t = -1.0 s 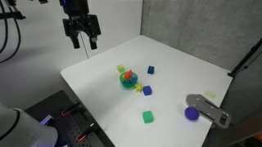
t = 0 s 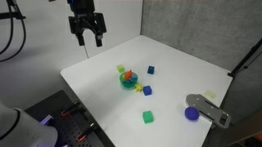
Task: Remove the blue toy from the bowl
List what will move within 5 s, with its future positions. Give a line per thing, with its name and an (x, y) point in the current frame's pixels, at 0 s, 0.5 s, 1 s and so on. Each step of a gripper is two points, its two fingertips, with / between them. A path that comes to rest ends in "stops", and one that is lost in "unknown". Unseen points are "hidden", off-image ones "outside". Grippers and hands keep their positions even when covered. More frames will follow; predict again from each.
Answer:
gripper: (99, 47)/(83, 46) (117, 45)/(101, 44) (127, 49)/(113, 47) (129, 52)/(116, 49) (129, 53)/(116, 50) (131, 60)/(119, 57) (134, 67)/(123, 64) (136, 73)/(126, 69) (137, 76)/(129, 71) (138, 77)/(130, 72) (136, 77)/(132, 75)

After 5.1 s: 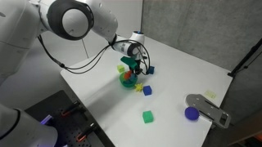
light blue toy elephant: (132, 78) (132, 74) (135, 69) (139, 76) (143, 88) (153, 101) (153, 103) stops
gripper: (136, 77)/(133, 75) (136, 72)/(133, 71) (138, 66)/(136, 64) (144, 75)/(141, 73) (146, 86)/(143, 85) (147, 89)/(140, 84) (143, 80)/(133, 74) (136, 68)/(125, 63) (127, 63)/(116, 58) (121, 58)/(111, 53) (117, 57)/(107, 52)

